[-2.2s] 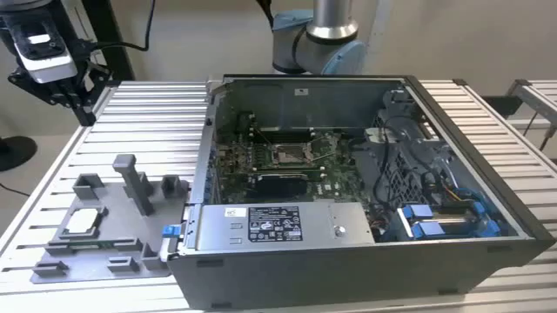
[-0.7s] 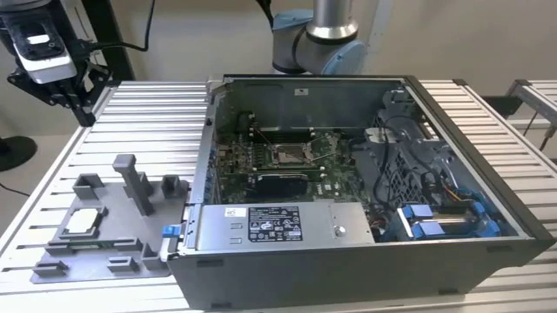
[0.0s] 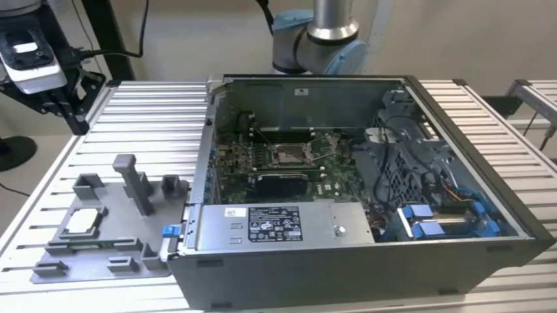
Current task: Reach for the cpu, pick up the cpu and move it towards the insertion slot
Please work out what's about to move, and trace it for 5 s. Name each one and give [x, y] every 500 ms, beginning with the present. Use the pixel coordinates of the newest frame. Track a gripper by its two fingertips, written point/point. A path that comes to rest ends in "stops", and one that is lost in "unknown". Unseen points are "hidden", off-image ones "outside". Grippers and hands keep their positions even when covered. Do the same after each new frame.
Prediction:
black two-finger gripper: [77, 134]/[84, 132] [71, 139]/[78, 137] [64, 143]/[70, 141] [55, 146]/[62, 144] [49, 147]/[56, 145] [43, 147]/[55, 145] [37, 146]/[58, 145] [33, 145]/[62, 144] [29, 144]/[65, 143] [25, 143]/[68, 142] [22, 143]/[71, 142]

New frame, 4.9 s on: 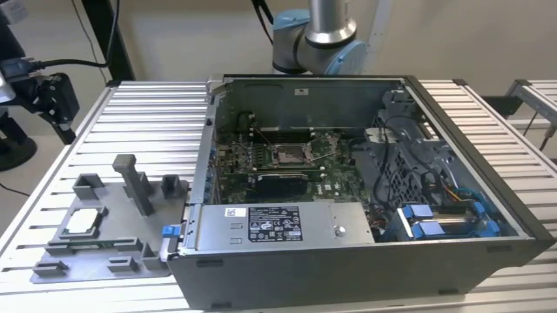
black two-finger gripper: [22, 143]/[71, 142] [22, 143]/[70, 142] [24, 143]/[69, 143] [26, 145]/[67, 143] [27, 145]/[67, 144] [26, 146]/[67, 145] [25, 147]/[68, 146] [24, 148]/[69, 147] [24, 149]/[70, 149] stops

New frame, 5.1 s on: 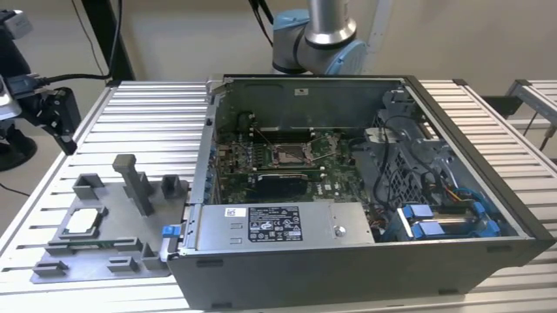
black two-finger gripper: [25, 154]/[71, 153] [25, 156]/[71, 154] [25, 157]/[71, 156] [25, 158]/[71, 157] [25, 159]/[71, 158] [25, 160]/[71, 158] [25, 161]/[70, 159] [24, 162]/[70, 160] stops

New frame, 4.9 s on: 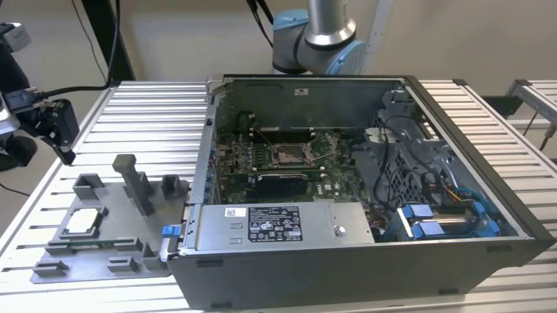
black two-finger gripper: [23, 165]/[69, 163] [22, 167]/[68, 164] [22, 168]/[67, 165] [24, 171]/[69, 169] [27, 175]/[71, 173] [31, 179]/[74, 177] [35, 182]/[76, 181] [37, 186]/[78, 184] [40, 189]/[80, 187] [43, 193]/[83, 191] [45, 195]/[84, 194]

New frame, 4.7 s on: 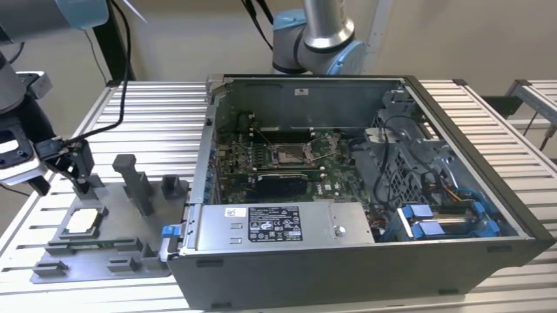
black two-finger gripper: [44, 194]/[84, 192] [46, 196]/[85, 195] [47, 199]/[86, 197] [49, 201]/[87, 199] [51, 205]/[89, 202] [53, 208]/[90, 205] [54, 211]/[91, 209] [55, 214]/[92, 212] [55, 218]/[92, 215] [56, 221]/[92, 218] [57, 223]/[94, 221]

